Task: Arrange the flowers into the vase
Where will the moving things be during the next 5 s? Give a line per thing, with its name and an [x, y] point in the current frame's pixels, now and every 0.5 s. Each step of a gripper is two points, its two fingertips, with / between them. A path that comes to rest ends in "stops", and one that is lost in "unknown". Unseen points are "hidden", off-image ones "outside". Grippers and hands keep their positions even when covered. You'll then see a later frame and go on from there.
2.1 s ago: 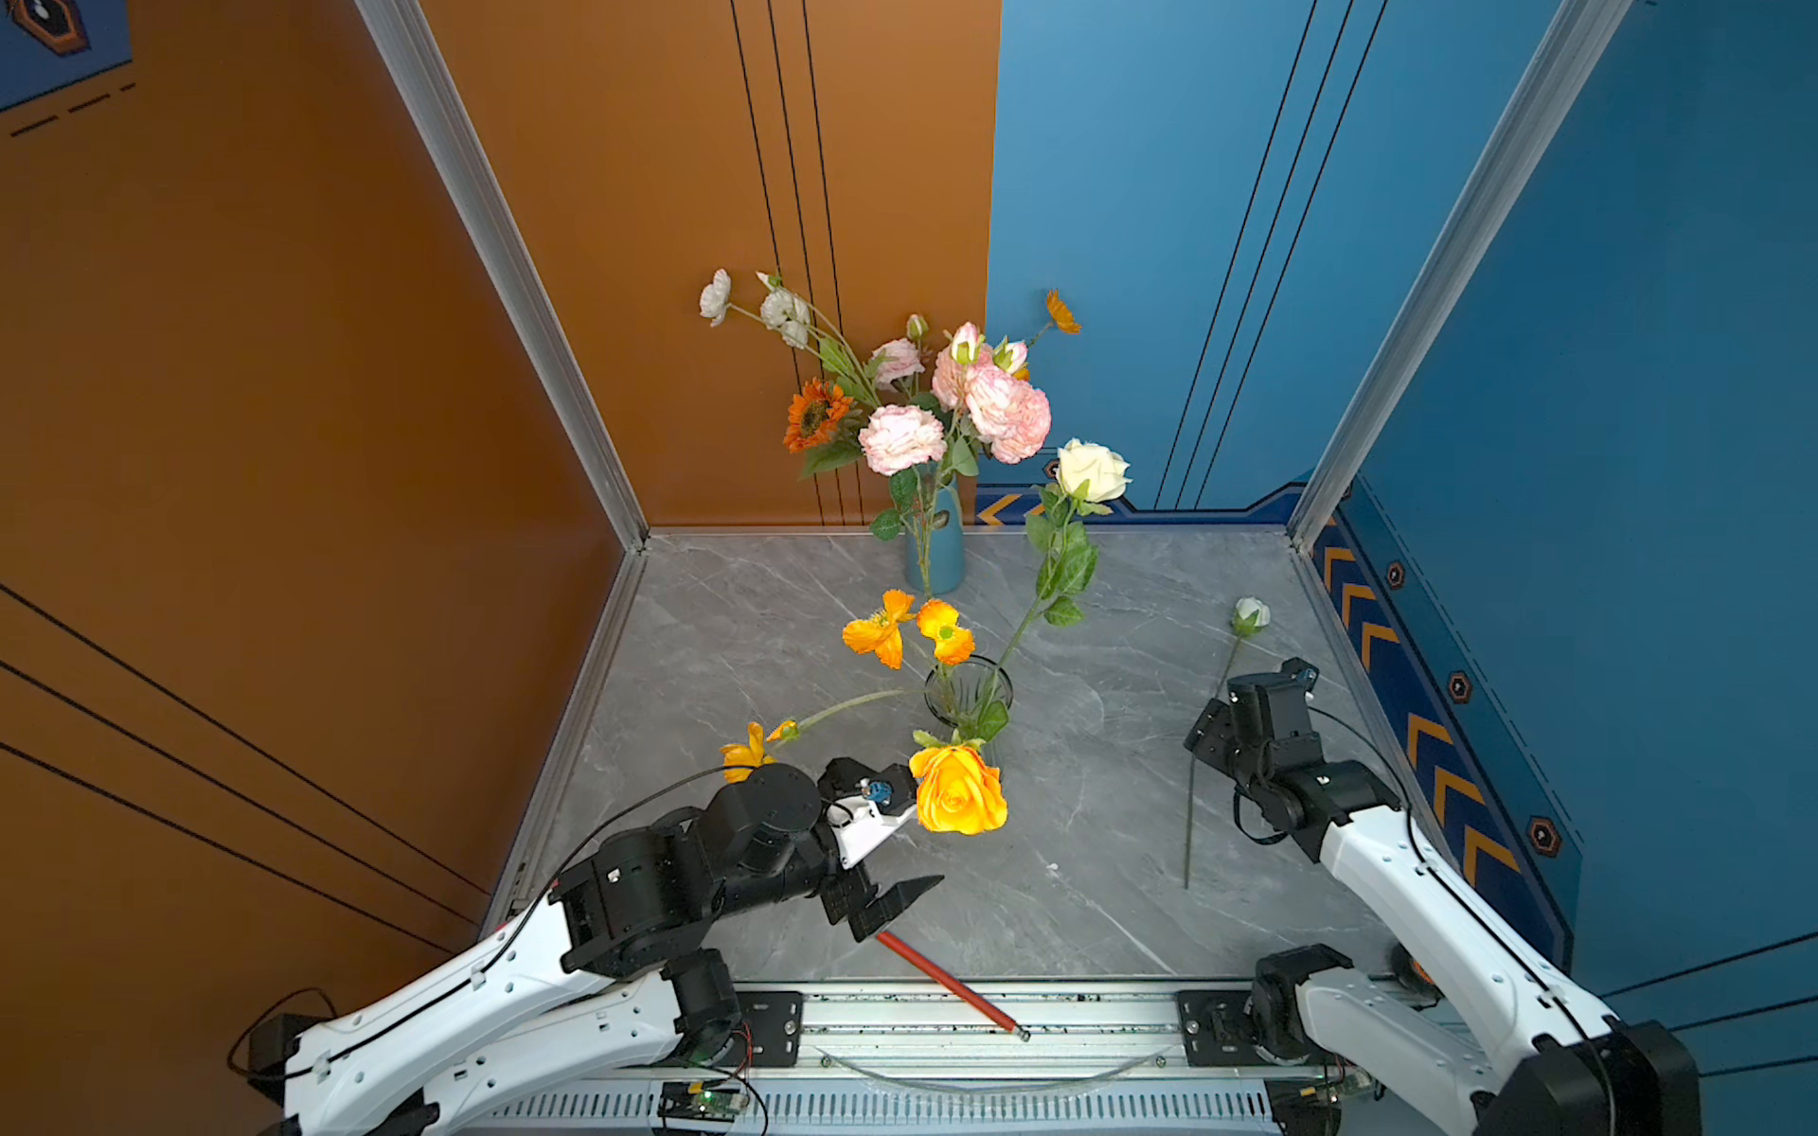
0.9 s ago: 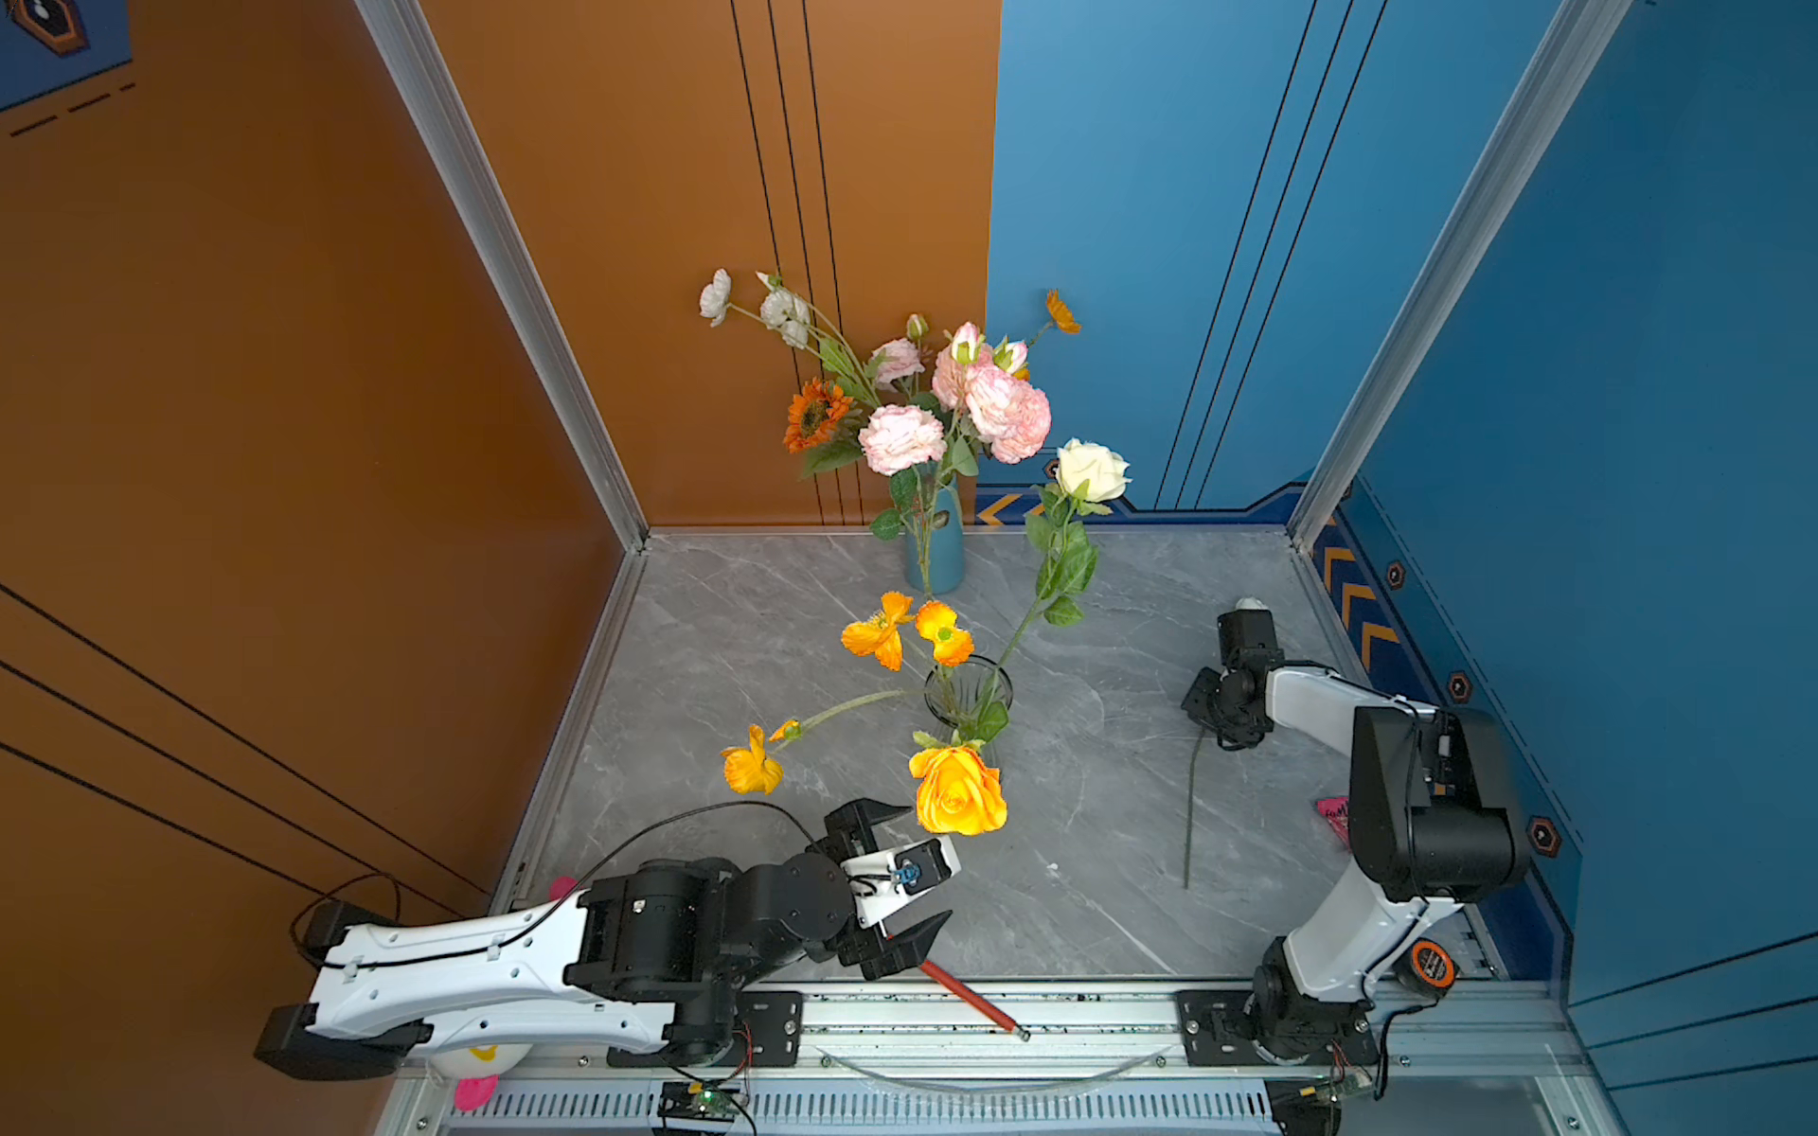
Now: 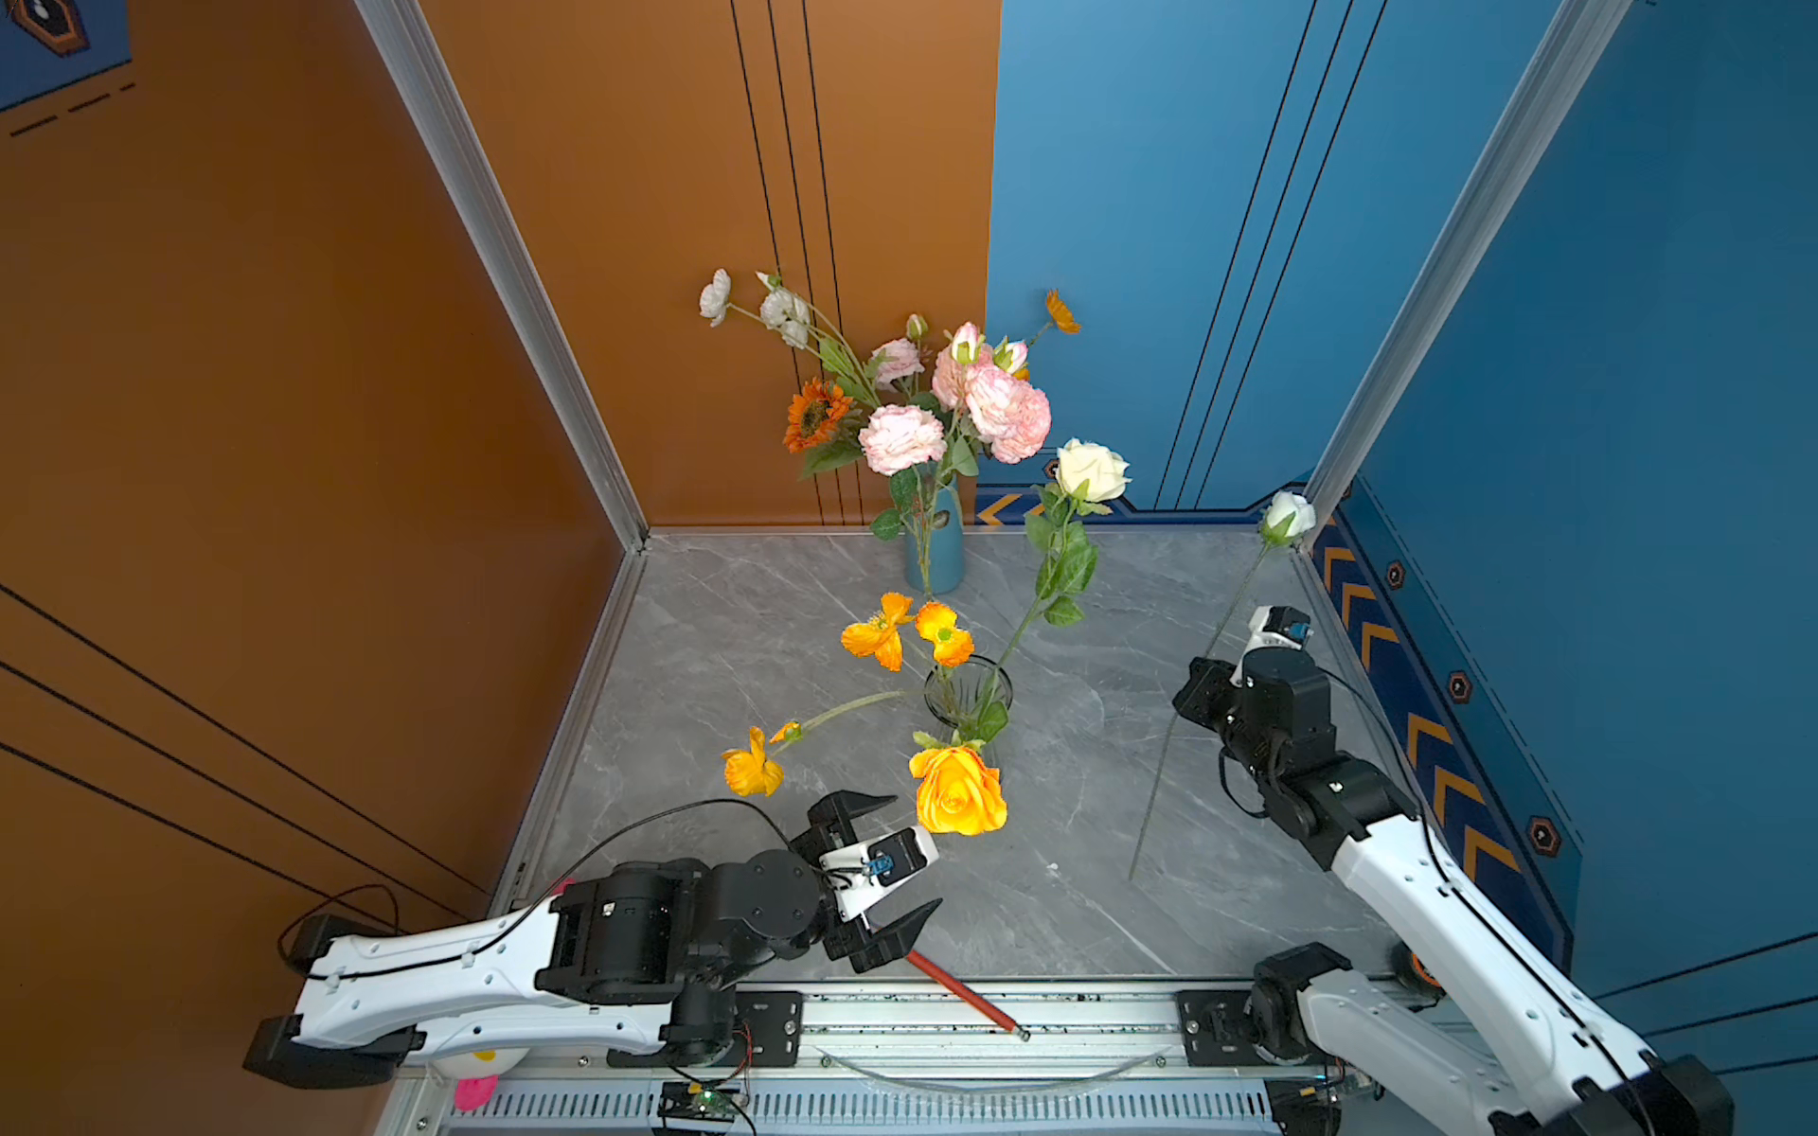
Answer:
white rose with long stem: [1222, 648] [1204, 561] [1184, 480] [1173, 454] [1086, 542] [1054, 584] [1040, 619] [1053, 629] [1066, 631] stops
robot's left gripper: [897, 803]/[938, 899] [873, 773]/[921, 866] [884, 770]/[930, 859] [884, 770]/[929, 859] [885, 769]/[931, 856] [888, 768]/[934, 856] [890, 767]/[935, 855] [891, 768]/[935, 856] [889, 766]/[935, 853] [892, 765]/[937, 850] [910, 764]/[966, 828]
robot's right gripper: [1195, 663]/[1198, 665] [1178, 624]/[1182, 625] [1112, 529]/[1117, 530] [1085, 523]/[1089, 524] [1026, 584]/[1030, 584] [1012, 626]/[1016, 626] [1000, 648]/[1011, 648] [974, 667]/[1039, 669] [1003, 689]/[1098, 692] [1041, 743]/[1122, 727] [1007, 760]/[1084, 728]

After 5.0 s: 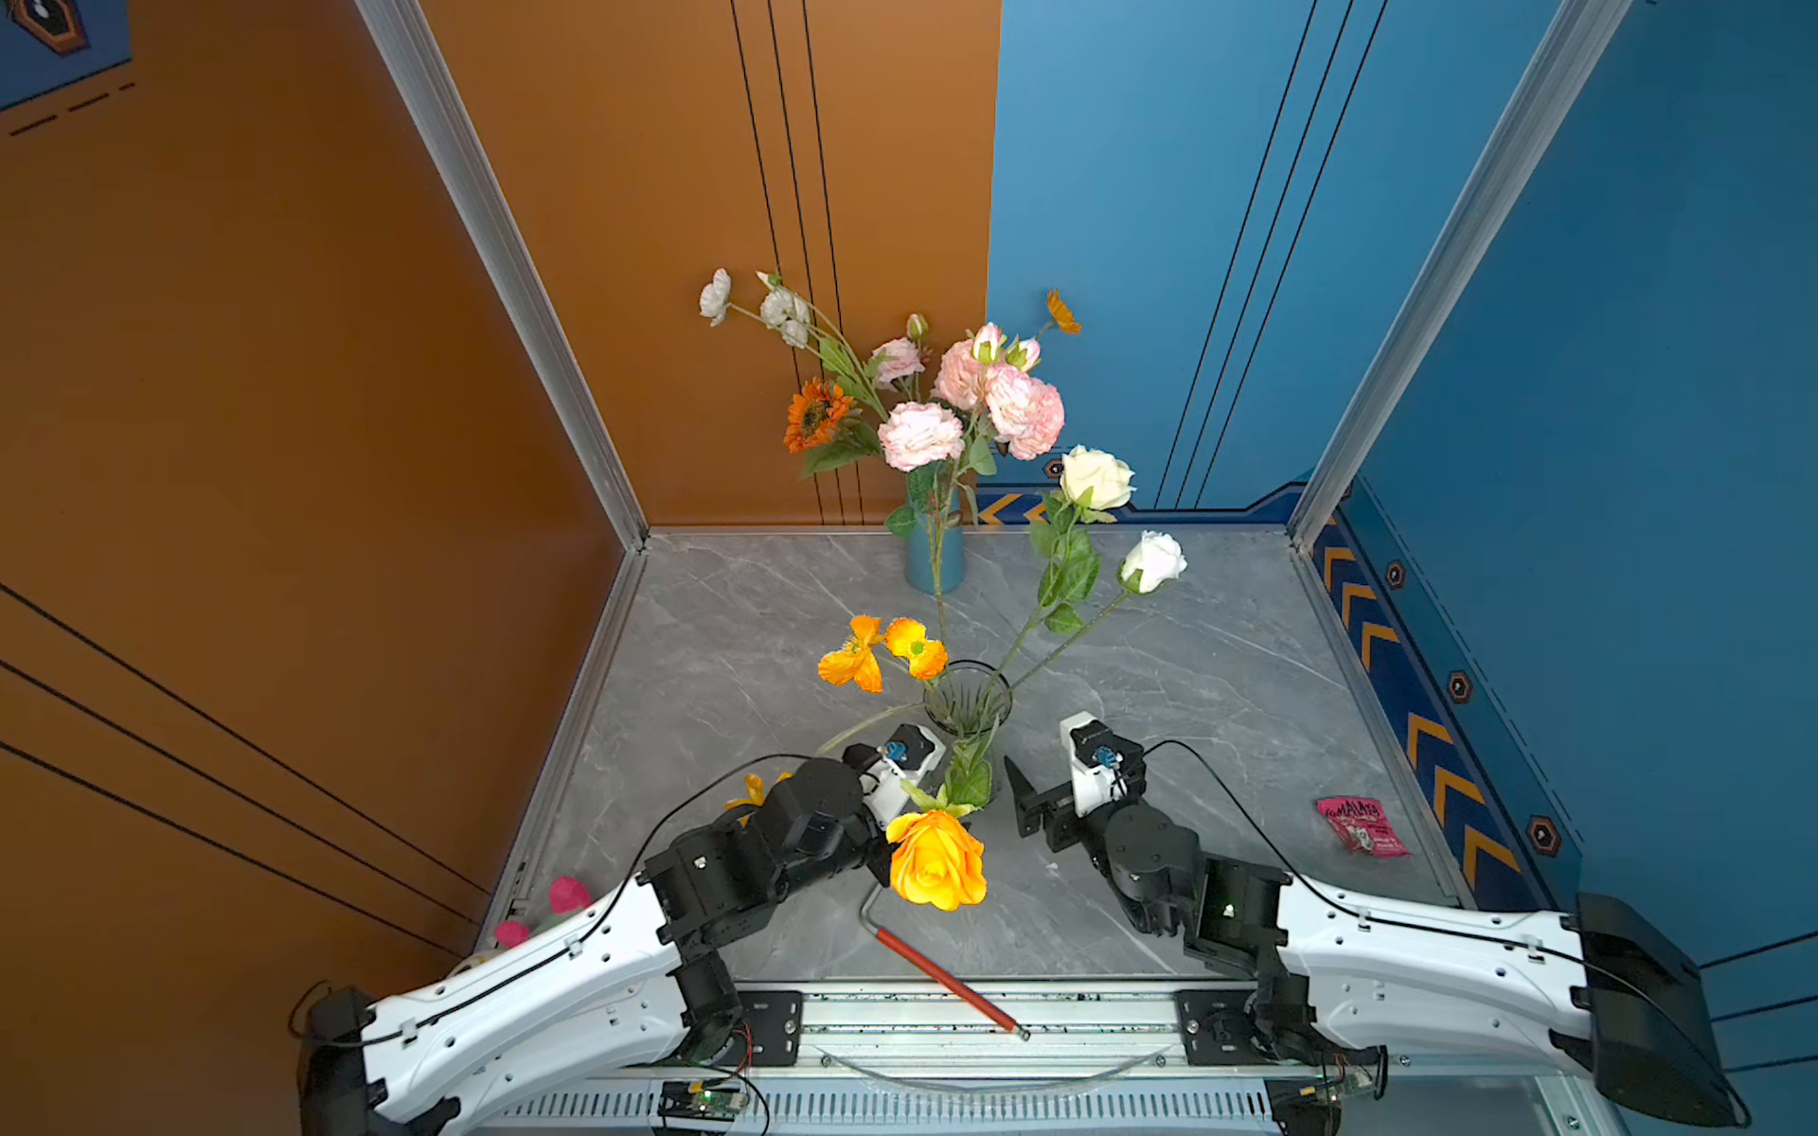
white rose with long stem: [1074, 633] [1080, 633] [1077, 639] [1080, 647] [1092, 644] [1096, 640] [1098, 635] [1098, 630] [1078, 620] [947, 560] [792, 477]
clear glass vase with flowers: [969, 727] [972, 727] [969, 727] [971, 725] [978, 718] [982, 716] [983, 710] [979, 710] [953, 703] [844, 664] [730, 630]
robot's left gripper: [910, 764]/[966, 828] [916, 708]/[982, 753] [938, 696]/[1000, 742] [944, 690]/[1002, 735] [952, 688]/[992, 721] [961, 685]/[1015, 736] [974, 660]/[1025, 703] [978, 670]/[1016, 702] [954, 667]/[992, 704] [811, 607]/[863, 633] [646, 582]/[706, 582]
robot's right gripper: [1007, 760]/[1084, 728] [1041, 814]/[1104, 767] [1043, 835]/[1102, 785] [1043, 835]/[1102, 786] [1043, 836]/[1102, 786] [1044, 837]/[1102, 788] [1049, 838]/[1107, 789] [1050, 840]/[1108, 791] [1051, 841]/[1108, 793] [1010, 789]/[1072, 744] [938, 785]/[995, 734]

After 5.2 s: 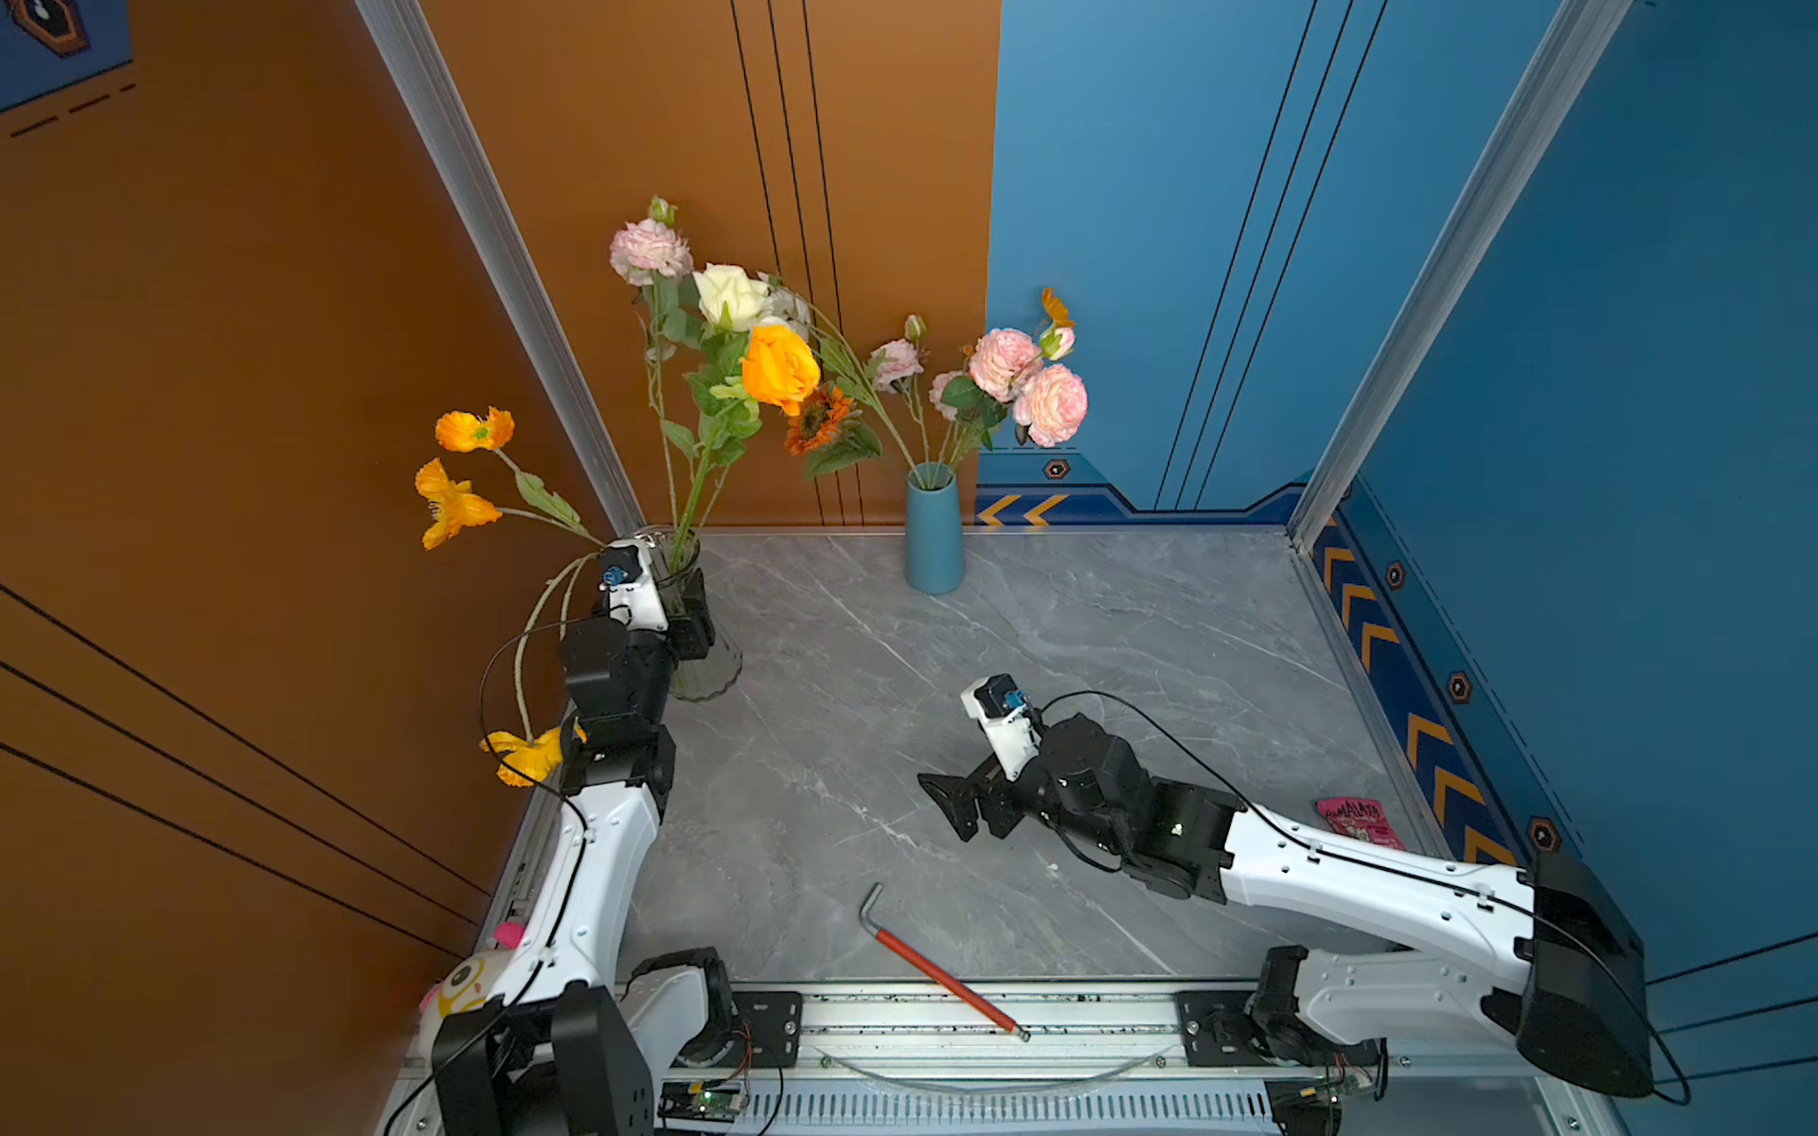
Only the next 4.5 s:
white rose with long stem: [730, 443] [676, 420] [730, 432] [753, 440] stops
clear glass vase with flowers: [685, 616] [656, 588] [710, 542] [716, 554] stops
robot's left gripper: [640, 575]/[696, 572] [614, 549]/[663, 539] [678, 505]/[724, 501] [686, 519]/[730, 515] [688, 520]/[744, 516] [689, 534]/[756, 529] [709, 557]/[781, 556] [713, 582]/[790, 584] [734, 671]/[813, 675] [693, 729]/[771, 722]
robot's right gripper: [921, 778]/[979, 726] [918, 760]/[974, 712] [926, 726]/[980, 684] [924, 727]/[978, 685] [932, 734]/[985, 692] [940, 732]/[993, 690] [965, 757]/[1020, 714] [980, 768]/[1036, 726] [1025, 770]/[1087, 735] [1218, 721]/[1295, 742]

